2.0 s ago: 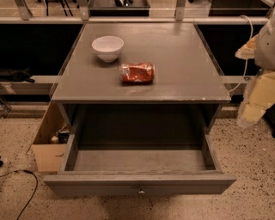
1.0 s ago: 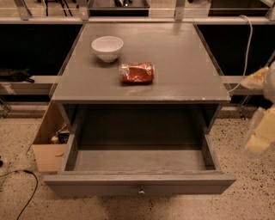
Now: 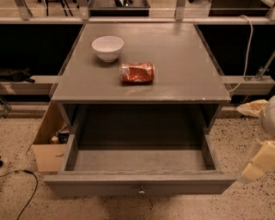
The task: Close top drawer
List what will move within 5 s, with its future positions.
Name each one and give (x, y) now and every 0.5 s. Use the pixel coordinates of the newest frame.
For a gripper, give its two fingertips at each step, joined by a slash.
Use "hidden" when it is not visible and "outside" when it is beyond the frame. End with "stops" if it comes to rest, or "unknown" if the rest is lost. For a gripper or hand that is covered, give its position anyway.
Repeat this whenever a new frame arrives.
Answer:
grey top drawer: (140, 150) (140, 150) (140, 150) (140, 150) (140, 150) (140, 150) (140, 150) (140, 146) (140, 142) (140, 139) (140, 138)
robot gripper with yellow fingers: (237, 109)/(242, 180) (231, 133)/(236, 198) (222, 173)/(229, 218) (220, 178)/(226, 218) (206, 188)/(212, 218) (202, 193)/(206, 218) (198, 185)/(199, 218) (193, 176)/(194, 218) (192, 165)/(192, 212) (196, 159)/(194, 209) (203, 165)/(203, 218)

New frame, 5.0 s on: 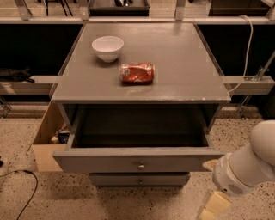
robot gripper with yellow fingers: (203, 165)/(203, 218) (197, 153)/(193, 203) (190, 141)/(183, 186) (196, 138)/(190, 186) (203, 124)/(197, 175) (194, 137)/(189, 186) (185, 150)/(181, 198) (189, 147)/(186, 195) (203, 137)/(199, 187) (202, 153)/(198, 207) (192, 172)/(191, 218)

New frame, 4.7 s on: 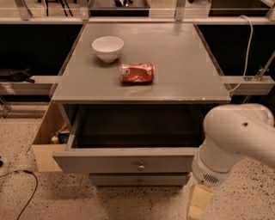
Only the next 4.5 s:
grey top drawer: (140, 138) (140, 138) (140, 138) (140, 138) (140, 134) (140, 130) (139, 128) stops
robot gripper with yellow fingers: (196, 165)/(192, 218) (191, 176)/(190, 218) (187, 173)/(186, 218) (184, 162)/(180, 210) (182, 150)/(176, 192) (182, 140)/(174, 180) (182, 136)/(175, 174) (182, 134)/(174, 174) (179, 135)/(171, 175) (175, 135)/(167, 174)

